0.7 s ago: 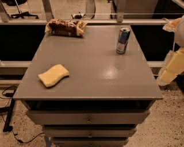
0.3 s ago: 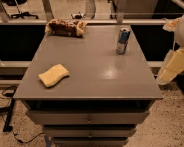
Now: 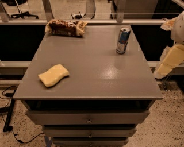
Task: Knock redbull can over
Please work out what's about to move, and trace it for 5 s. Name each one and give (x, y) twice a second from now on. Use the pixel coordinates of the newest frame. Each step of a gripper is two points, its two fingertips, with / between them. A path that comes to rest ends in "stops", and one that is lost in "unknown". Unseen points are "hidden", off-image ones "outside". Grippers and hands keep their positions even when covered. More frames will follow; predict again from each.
blue and silver Red Bull can: (123, 40) (123, 40) (123, 40) (123, 40) (123, 40) (120, 41) (114, 41) (107, 43) (104, 51) (104, 55) (104, 58)
robot gripper with yellow fingers: (156, 76)/(161, 27) (147, 62)/(155, 20) (139, 53)/(149, 20) (132, 49)/(143, 23) (125, 50)/(133, 29) (116, 47)/(121, 33) (108, 46)/(111, 34) (102, 50)/(103, 37) (100, 60)/(97, 47) (101, 64)/(97, 52) (106, 65)/(99, 49)

